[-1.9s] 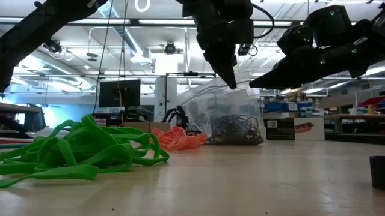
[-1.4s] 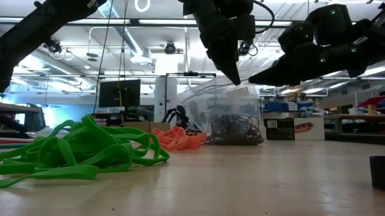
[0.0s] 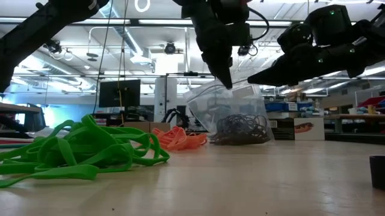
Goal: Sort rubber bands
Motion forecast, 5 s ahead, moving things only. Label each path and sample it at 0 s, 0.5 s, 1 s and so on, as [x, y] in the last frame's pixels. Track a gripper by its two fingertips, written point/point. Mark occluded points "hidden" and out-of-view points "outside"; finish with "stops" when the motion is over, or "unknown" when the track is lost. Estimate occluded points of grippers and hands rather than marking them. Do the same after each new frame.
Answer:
clear zip bag of dark rubber bands: [232, 110] [231, 110] [233, 110] [235, 110] [235, 110] [235, 110] [236, 109] [236, 110] [235, 110] [241, 114] [258, 123]
robot's left gripper: [230, 87]/[229, 86] [228, 89]/[228, 85] [221, 92]/[221, 91] [224, 97]/[224, 96] [208, 100]/[208, 98] [210, 85]/[210, 82] [216, 95]/[217, 92] [216, 101]/[216, 101] [203, 111]/[204, 107] [203, 107]/[202, 106] [191, 95]/[192, 88]
robot's right gripper: [248, 79]/[248, 79] [247, 80]/[247, 80] [248, 80]/[248, 80] [248, 80]/[248, 80] [247, 79]/[247, 79] [247, 78]/[247, 78] [247, 78]/[247, 78] [247, 79]/[247, 79] [247, 79]/[247, 79] [247, 83]/[247, 83] [261, 106]/[261, 106]

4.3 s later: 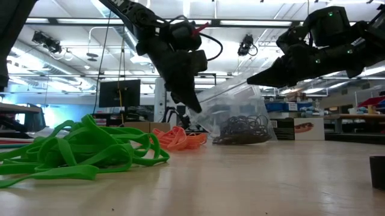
clear zip bag of dark rubber bands: [235, 110] [251, 119] [268, 128] [279, 130] stops
clear zip bag: [63, 135] [63, 135] [63, 135] [63, 135] [63, 135] [63, 135] [63, 135] [63, 135] [87, 118] [87, 115] [82, 118]
robot's left gripper: [200, 111]/[200, 111] [198, 103]/[199, 98] [170, 91]/[168, 82] [140, 113]/[134, 103] [123, 128]/[108, 120] [116, 118]/[94, 110] [108, 108]/[109, 109] [94, 140]/[94, 140] [109, 133]/[109, 133] [104, 120]/[104, 120] [100, 129]/[99, 128]
robot's right gripper: [247, 81]/[247, 81] [253, 96]/[253, 96] [288, 124]/[288, 124] [298, 115]/[302, 114] [275, 51]/[269, 66] [280, 37]/[268, 55] [253, 54]/[244, 70] [233, 56]/[224, 71] [228, 52]/[221, 67] [220, 62]/[216, 74] [220, 63]/[216, 74]

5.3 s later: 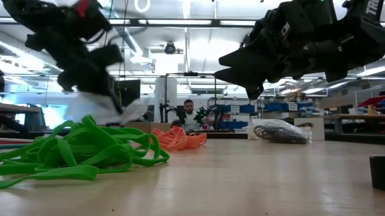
clear zip bag: [101, 112] [138, 69] [143, 74] [150, 75] [157, 75] [162, 75] [162, 74] [161, 73] [164, 81] [165, 86] [166, 84]
robot's left gripper: [123, 112]/[123, 112] [155, 65]/[155, 65] [160, 72]/[160, 72] [172, 72]/[172, 72] [178, 65]/[178, 65] [179, 63]/[179, 63] [181, 59]/[181, 59] [180, 65]/[180, 65] [175, 72]/[175, 72] [169, 82]/[169, 82] [172, 75]/[172, 75]
robot's right gripper: [219, 62]/[216, 73] [214, 41]/[212, 56] [189, 42]/[190, 57] [187, 49]/[190, 63] [190, 61]/[193, 74] [191, 62]/[193, 73] [187, 51]/[188, 60] [188, 56]/[190, 65] [190, 61]/[191, 69] [192, 55]/[193, 64] [195, 63]/[196, 71]

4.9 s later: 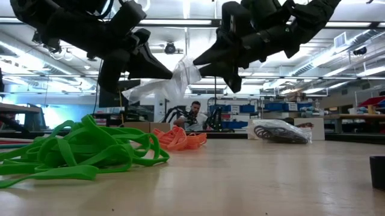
clear zip bag: [165, 84] [167, 82] [167, 80] [174, 83] [180, 86] [186, 87] [190, 80] [194, 72] [197, 53] [198, 44] [200, 37]
robot's left gripper: [172, 75]/[172, 75] [176, 69]/[176, 69] [178, 63]/[178, 63] [179, 64]/[179, 66] [184, 63]/[184, 56] [191, 58]/[193, 50] [194, 54]/[195, 54] [196, 45]/[196, 45] [201, 29]/[201, 29] [201, 13]/[201, 13] outside
robot's right gripper: [195, 63]/[196, 71] [192, 52]/[192, 60] [190, 49]/[190, 56] [190, 52]/[190, 52] [194, 67]/[194, 67] [193, 65]/[193, 65] [195, 66]/[195, 66] [208, 54]/[209, 57] [212, 66]/[213, 70] [209, 56]/[211, 61] [213, 38]/[215, 45]

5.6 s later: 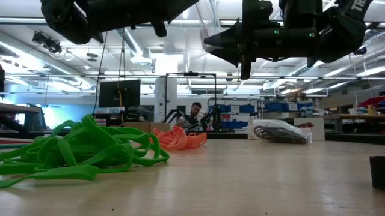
clear zip bag: [202, 29] [203, 47] [208, 63] [217, 78] [225, 85] [243, 92] [257, 99] [259, 101] [259, 101] [255, 101] [254, 101]
robot's left gripper: outside [200, 13]/[200, 13] [205, 51]/[205, 51] [231, 69]/[232, 68] [237, 64]/[237, 47] [237, 75]/[234, 45] [186, 97]/[182, 93] [181, 125]/[175, 126] [195, 126]/[192, 129] [186, 136]/[183, 138] [180, 124]/[178, 126]
robot's right gripper: [205, 42]/[206, 48] [208, 55]/[208, 56] [235, 61]/[235, 61] [223, 70]/[223, 70] [232, 73]/[232, 73] [247, 81]/[247, 81] [262, 86]/[262, 86] [262, 86]/[262, 86] [262, 86]/[262, 86] [258, 85]/[258, 85] [258, 84]/[258, 84]

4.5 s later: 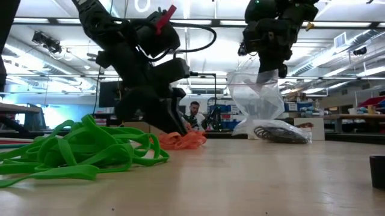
clear zip bag: [255, 101] [254, 101] [252, 101] [251, 101] [251, 101] [250, 101] [247, 100] [247, 99] [245, 98] [243, 95] [240, 92]
orange rubber band: [170, 139] [170, 137] [166, 138] [159, 114] [150, 89] [143, 142] [143, 142] [155, 124] [206, 53] [216, 70] [227, 88]
robot's left gripper: [186, 136]/[183, 138] [180, 124]/[178, 126] [176, 156]/[171, 161] [179, 89]/[179, 89] [179, 53]/[175, 48] [153, 99]/[145, 99] [143, 144]/[137, 144] [156, 122]/[156, 122] [216, 31]/[216, 31] [243, 39]/[243, 39] [228, 66]/[228, 66]
robot's right gripper: [258, 85]/[258, 85] [258, 84]/[258, 84] [256, 84]/[256, 84] [255, 84]/[255, 84] [254, 84]/[254, 84] [254, 84]/[254, 84] [252, 83]/[252, 83] [252, 83]/[252, 83] [250, 82]/[250, 82] [243, 74]/[243, 74] [240, 66]/[240, 66]

